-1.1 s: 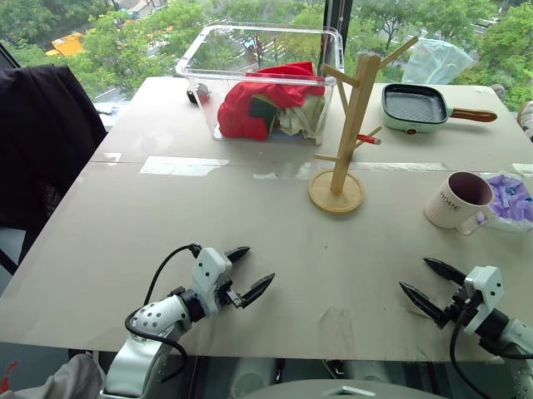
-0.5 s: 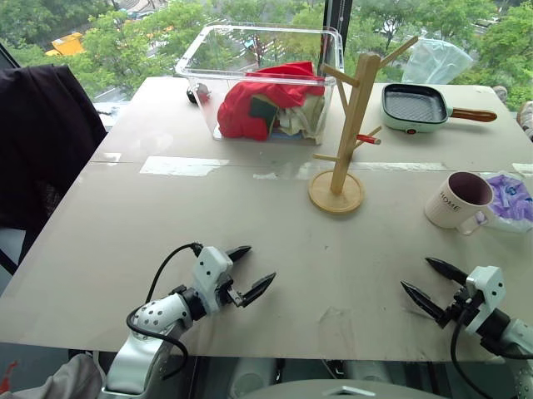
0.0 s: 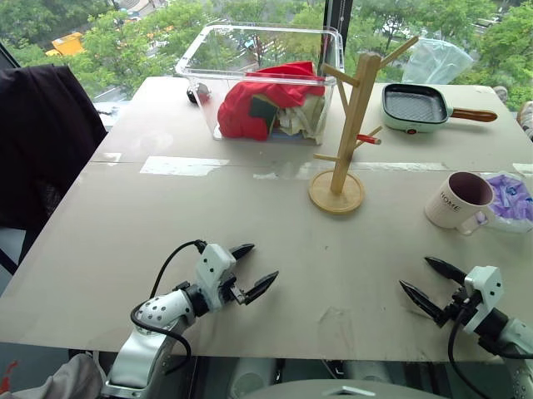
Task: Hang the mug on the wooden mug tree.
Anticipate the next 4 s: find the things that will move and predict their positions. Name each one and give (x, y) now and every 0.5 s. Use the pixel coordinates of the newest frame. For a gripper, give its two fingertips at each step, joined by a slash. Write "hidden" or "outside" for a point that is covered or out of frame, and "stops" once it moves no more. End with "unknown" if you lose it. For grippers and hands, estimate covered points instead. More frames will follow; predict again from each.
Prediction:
pale pink HOME mug: (459, 201) (456, 199) (456, 199) (455, 202) (446, 212) (421, 208) (373, 184) (360, 175) (341, 166)
left gripper: (255, 244)/(279, 271) (277, 235)/(297, 267) (311, 219)/(324, 263) (310, 214)/(325, 258) (308, 215)/(323, 258) (296, 213)/(314, 252) (268, 206)/(292, 237) (264, 200)/(289, 230) (260, 198)/(286, 226)
right gripper: (399, 280)/(424, 257) (441, 260)/(477, 250) (464, 224)/(506, 226) (456, 224)/(489, 225) (463, 225)/(472, 223) (441, 209)/(446, 205) (395, 163)/(398, 159) (382, 156)/(395, 149) (364, 158)/(400, 143)

